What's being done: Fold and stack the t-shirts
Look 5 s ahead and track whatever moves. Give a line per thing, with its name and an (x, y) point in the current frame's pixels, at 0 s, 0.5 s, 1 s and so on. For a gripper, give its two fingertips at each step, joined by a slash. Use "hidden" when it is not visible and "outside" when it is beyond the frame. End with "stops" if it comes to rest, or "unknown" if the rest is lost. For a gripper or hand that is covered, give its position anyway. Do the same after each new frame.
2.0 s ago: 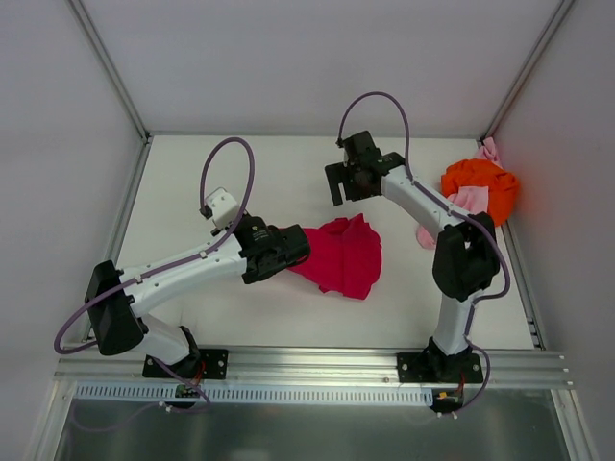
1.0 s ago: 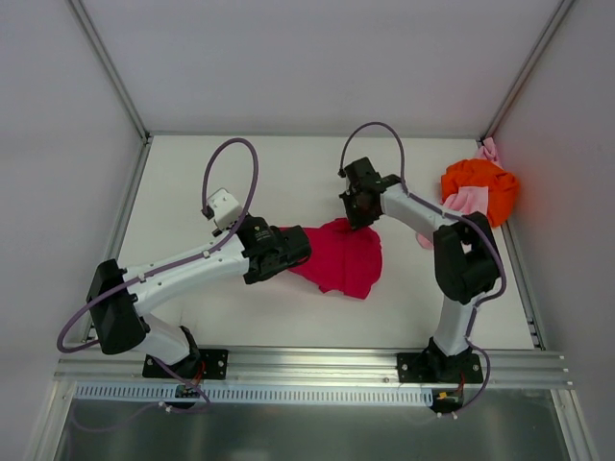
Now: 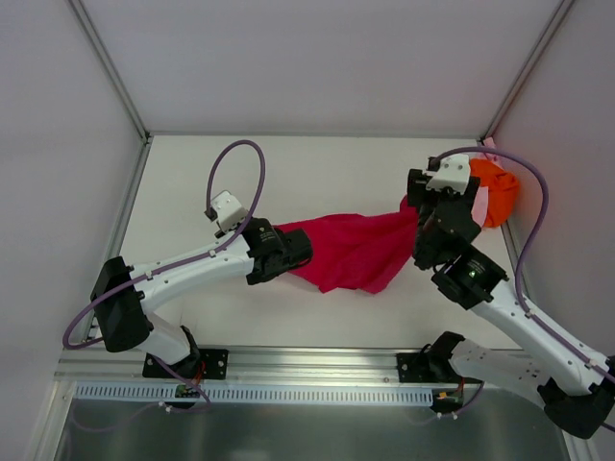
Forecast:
red t-shirt: (349, 247) (354, 256) (354, 256) (352, 256) (348, 256) (339, 235) (354, 224) (356, 219) (362, 217) (368, 217) (342, 236)
left gripper: (247, 233)/(253, 228) (247, 233)/(253, 228) (248, 235)/(254, 229) (250, 237)/(256, 231) (251, 238)/(257, 232) (251, 238)/(257, 232) (235, 214)/(241, 208) (221, 196)/(227, 190) (208, 191)/(215, 186) (208, 192)/(214, 186) (198, 199)/(205, 193)
right gripper: (412, 173)/(476, 180) (366, 127)/(421, 120) (381, 219)/(420, 225) (377, 225)/(409, 230) (379, 230)/(388, 230) (379, 175)/(385, 173) (441, 166)/(449, 165) (465, 163)/(473, 163) (487, 164)/(495, 164) (492, 167)/(501, 167) (457, 176)/(465, 174)

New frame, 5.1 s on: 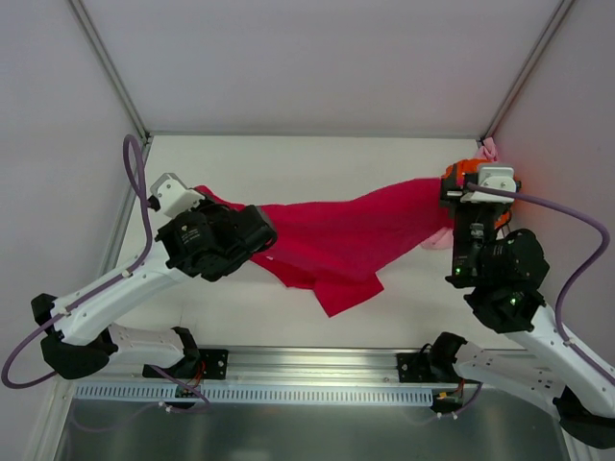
red t-shirt: (336, 240) (308, 255) (310, 257) (310, 258) (310, 258) (310, 258) (310, 257) (310, 253) (321, 229) (336, 214) (332, 216)
left gripper: (196, 200)/(203, 194) (198, 201)/(205, 196) (204, 206)/(211, 200) (210, 210)/(216, 204) (217, 214)/(224, 209) (219, 217)/(226, 212) (221, 223)/(228, 218) (223, 228)/(230, 223) (238, 204)/(245, 199) (263, 156)/(269, 152) (236, 174)/(243, 171)
right gripper: (450, 178)/(458, 176) (413, 166)/(481, 166) (357, 196)/(395, 188) (344, 213)/(382, 206) (338, 221)/(373, 216) (334, 220)/(369, 213) (341, 210)/(363, 206) (353, 193)/(359, 192) (380, 140)/(387, 138) (404, 137)/(410, 136) (390, 148)/(397, 147)

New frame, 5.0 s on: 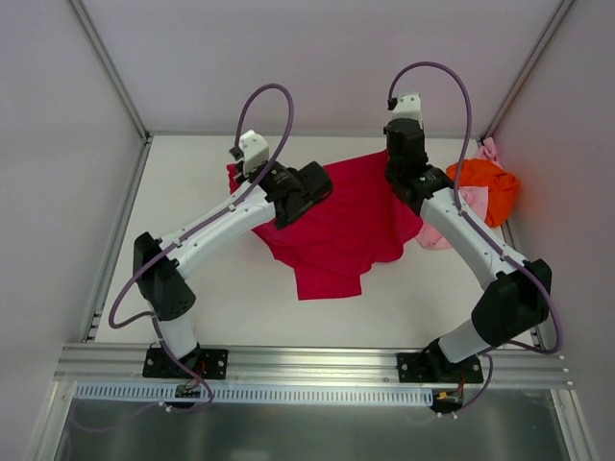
red t-shirt: (332, 216) (336, 225) (338, 232) (338, 236) (338, 239) (333, 234) (320, 214) (312, 189) (305, 181) (310, 166) (304, 142)
left gripper: (236, 173)/(243, 169) (238, 214)/(244, 211) (237, 241)/(244, 239) (234, 244)/(241, 242) (233, 242)/(240, 240) (230, 220)/(237, 219) (217, 178)/(223, 175) (199, 129)/(205, 124) (214, 119)/(219, 114) (219, 93)/(224, 88) (213, 67)/(219, 63)
right gripper: (390, 148)/(397, 147) (381, 153)/(388, 152) (376, 156)/(382, 155) (375, 156)/(382, 155) (373, 156)/(379, 155) (372, 156)/(379, 155) (392, 150)/(398, 150) (422, 140)/(429, 141) (423, 137)/(430, 139) (423, 112)/(430, 114) (432, 88)/(439, 90)

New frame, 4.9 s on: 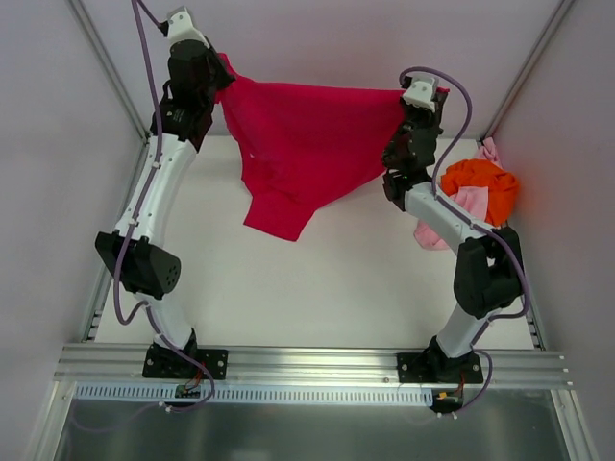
red t-shirt: (307, 142) (295, 143) (295, 142) (298, 135) (301, 133) (303, 151) (303, 150) (301, 145) (300, 143) (299, 166) (304, 201)
left gripper: (221, 71)/(227, 66) (194, 50)/(201, 47) (193, 34)/(201, 30) (203, 19)/(211, 15) (201, 14)/(210, 10) (169, 35)/(179, 32) (180, 37)/(190, 34) (203, 34)/(212, 31) (216, 29)/(225, 26) (174, 29)/(183, 26) (189, 95)/(198, 92)
right gripper: (439, 91)/(446, 93) (425, 80)/(433, 81) (437, 79)/(445, 80) (441, 83)/(448, 84) (447, 82)/(454, 84) (469, 87)/(477, 88) (460, 87)/(467, 89) (441, 87)/(449, 88) (430, 86)/(437, 87) (455, 89)/(463, 90) (458, 144)/(465, 145)

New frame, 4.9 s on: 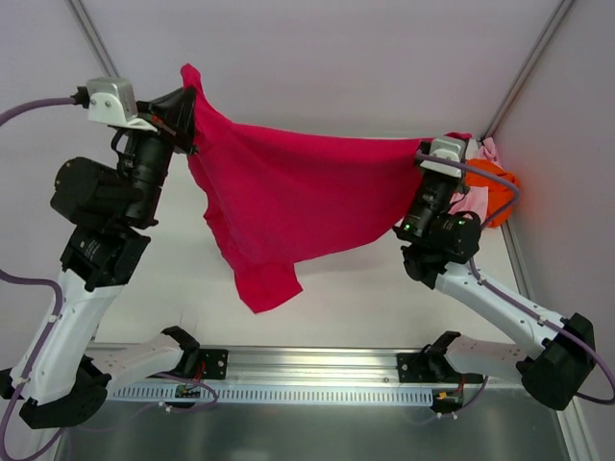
red t-shirt: (304, 198) (307, 223) (301, 227) (307, 215) (308, 196) (300, 187) (300, 185) (300, 188) (300, 195) stops
left gripper: (186, 90)/(195, 87) (215, 134)/(222, 132) (224, 135)/(231, 133) (266, 136)/(272, 134) (244, 114)/(249, 112) (223, 109)/(229, 106) (224, 106)/(231, 103) (206, 115)/(233, 106) (196, 108)/(238, 90) (252, 192)/(271, 185) (267, 229)/(279, 223)
right gripper: (460, 140)/(468, 141) (435, 171)/(442, 172) (415, 170)/(422, 171) (388, 115)/(394, 114) (404, 125)/(409, 123) (403, 120)/(409, 118) (406, 117)/(414, 115) (387, 108)/(426, 102) (386, 120)/(428, 115) (381, 154)/(388, 153) (382, 179)/(390, 179)

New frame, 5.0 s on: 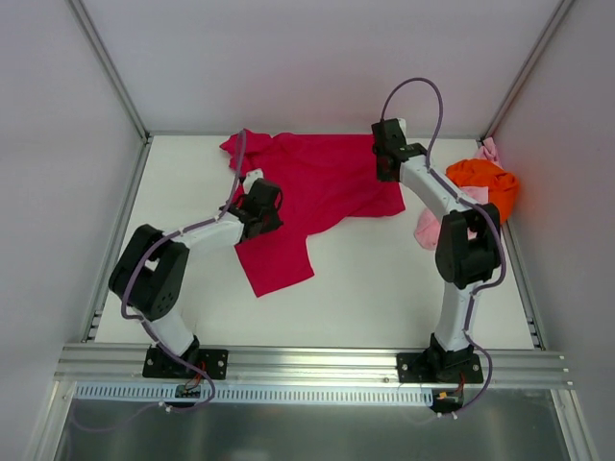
red t-shirt: (300, 196) (300, 196) (295, 212) (294, 219) stops
left gripper: (267, 229)/(279, 223) (272, 244)/(281, 239) (260, 267)/(269, 262) (248, 274)/(257, 269) (254, 188)/(287, 168) (237, 179)/(268, 157) (236, 176)/(267, 154) (234, 178)/(265, 157) (234, 186)/(265, 167) stops
right gripper: (381, 180)/(390, 180) (390, 176)/(398, 176) (386, 182)/(397, 181) (377, 190)/(394, 189) (363, 164)/(397, 160) (374, 153)/(405, 157) (375, 156)/(408, 161) (379, 156)/(411, 162) (376, 156)/(407, 163) (374, 156)/(404, 165) (372, 146)/(404, 155)

